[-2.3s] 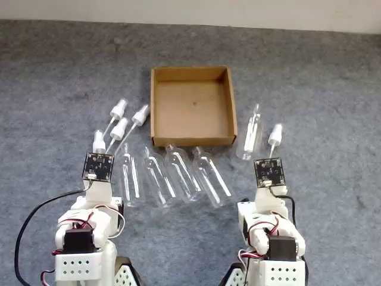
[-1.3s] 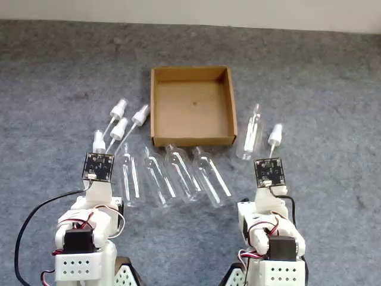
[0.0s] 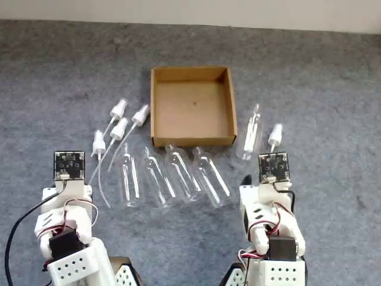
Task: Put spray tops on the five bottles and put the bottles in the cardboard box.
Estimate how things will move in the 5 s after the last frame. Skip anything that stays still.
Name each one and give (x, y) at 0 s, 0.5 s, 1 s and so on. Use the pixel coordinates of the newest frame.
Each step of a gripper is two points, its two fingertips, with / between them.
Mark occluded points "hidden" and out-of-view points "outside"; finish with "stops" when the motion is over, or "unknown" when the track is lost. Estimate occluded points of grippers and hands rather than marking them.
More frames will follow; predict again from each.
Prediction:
white spray top: (272, 151) (272, 151) (272, 151) (272, 151) (274, 153) (276, 151) (261, 137) (184, 125) (135, 144) (139, 155) (139, 156)
right gripper: (249, 175)/(268, 176) (255, 157)/(275, 158) (258, 132)/(279, 132) (266, 126)/(286, 129) (275, 135)/(290, 139) (284, 137)/(294, 142) (267, 116)/(278, 120) (181, 104)/(193, 104) (129, 128)/(141, 123) (149, 122)/(165, 116) (194, 104)/(214, 101)

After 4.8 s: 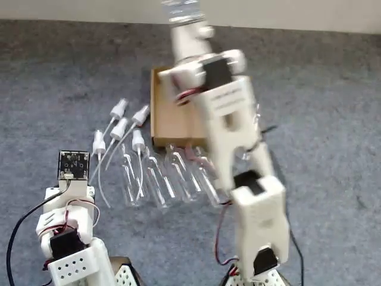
clear plastic bottle: (250, 134) (248, 134) (247, 134) (249, 133) (258, 133) hidden hidden hidden (276, 174) (276, 174) (279, 174)
white spray top: (99, 159) (99, 159) (99, 159) (99, 159) (99, 159) (99, 159) (99, 159) (98, 159) (97, 160) (95, 167) (93, 184)
left gripper: (76, 191)/(82, 190) (76, 191)/(82, 190) (76, 191)/(82, 190) (76, 191)/(82, 190) (76, 189)/(82, 189) (76, 182)/(83, 183) (78, 173)/(85, 175) (84, 161)/(93, 162) (91, 148)/(100, 149) (91, 148)/(101, 149) (89, 163)/(99, 164)
right gripper: (178, 98)/(196, 94) (218, 113)/(239, 113) (247, 125)/(271, 128) (240, 125)/(263, 129) (251, 140)/(270, 141) (260, 158)/(280, 159) (268, 174)/(287, 174) (267, 175)/(286, 174) (267, 177)/(286, 175) (267, 178)/(286, 176) (270, 178)/(289, 176)

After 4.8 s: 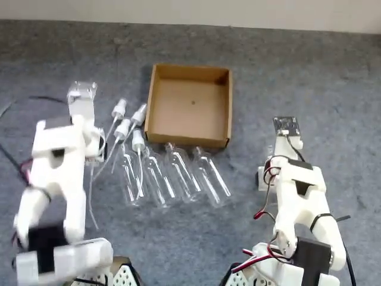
clear plastic bottle: (276, 174) (284, 174) (287, 177) (289, 179) (290, 183) hidden hidden hidden hidden hidden hidden
white spray top: (92, 177) (95, 194) (98, 197) stops
left gripper: (88, 156)/(98, 157) (90, 174)/(101, 175) (94, 176)/(104, 178) stops
right gripper: (267, 178)/(286, 176) (274, 178)/(293, 175) (277, 178)/(296, 173) (281, 181)/(300, 173) (280, 187)/(298, 179) (307, 190)/(325, 185) (310, 184)/(327, 178) (311, 172)/(329, 166) (310, 178)/(327, 170) (310, 179)/(328, 172) (308, 183)/(325, 175)

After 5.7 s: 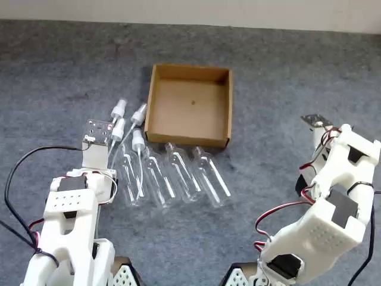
clear plastic bottle: hidden hidden (202, 166) (198, 166) (182, 174) (176, 179) (176, 179) (176, 179) (175, 173) (176, 171) (183, 170)
white spray top: (100, 199) (95, 153) (91, 106) (93, 106) (91, 128) (96, 136) (108, 135) (145, 145) (151, 147) (152, 147) (164, 145)
left gripper: (96, 178)/(106, 179) (85, 137)/(98, 133) (74, 96)/(90, 86) (67, 92)/(90, 81) (64, 118)/(86, 105) (70, 127)/(92, 115) (85, 126)/(108, 116) (127, 133)/(149, 130) (135, 133)/(157, 136) (136, 132)/(159, 135) (142, 131)/(169, 138)
right gripper: (304, 188)/(321, 180) (255, 179)/(276, 170) (206, 170)/(231, 160) (179, 164)/(207, 153) (163, 176)/(188, 161) (158, 181)/(182, 164) (158, 181)/(182, 164) (158, 181)/(182, 164) (157, 176)/(182, 160) (158, 174)/(184, 158) (163, 170)/(192, 155)

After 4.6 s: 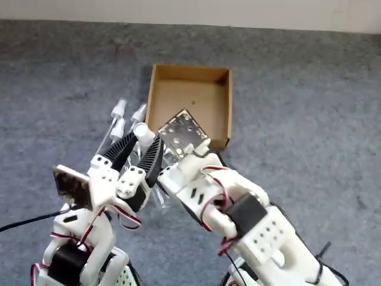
clear plastic bottle: (176, 171) (184, 169) (187, 165) (181, 171) (182, 175) (182, 178) (189, 167) (184, 132) (160, 118) (168, 135) (177, 89)
white spray top: (152, 147) (167, 144) (176, 141) (170, 148) (167, 154) (165, 158) (174, 146) (171, 108) (144, 93) (161, 113) (173, 68)
left gripper: (136, 132)/(159, 135) (136, 128)/(164, 135) (112, 116)/(141, 120) (112, 110)/(138, 112) (121, 114)/(145, 117) (123, 121)/(145, 124) (110, 129)/(132, 131) (119, 141)/(146, 149) (135, 146)/(170, 166) (131, 141)/(167, 162) (113, 139)/(141, 144)
right gripper: (158, 173)/(185, 158) (163, 167)/(193, 152) (162, 153)/(195, 140) (157, 163)/(190, 149) (155, 172)/(187, 155) (152, 172)/(184, 156) (160, 158)/(193, 144) (156, 121)/(189, 108) (130, 109)/(164, 96) (142, 123)/(178, 113) (157, 79)/(187, 73)

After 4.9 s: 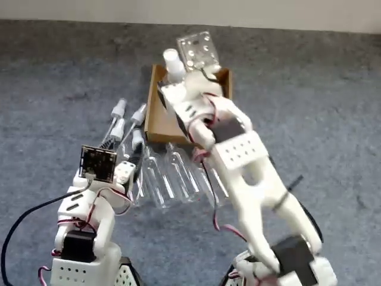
clear plastic bottle: (180, 93) (167, 72) (170, 73) hidden hidden hidden hidden (172, 75) stops
white spray top: (176, 72) (162, 53) (167, 53) (169, 53) (170, 53) (170, 54) hidden hidden (171, 54) stops
right gripper: (160, 83)/(190, 77) (148, 61)/(176, 56) (155, 60)/(180, 57) (156, 60)/(182, 57) (158, 61)/(184, 57) (156, 61)/(182, 58) (157, 56)/(183, 53) (165, 58)/(189, 54) (187, 87)/(210, 83) (203, 114)/(225, 110) (192, 163)/(211, 155)

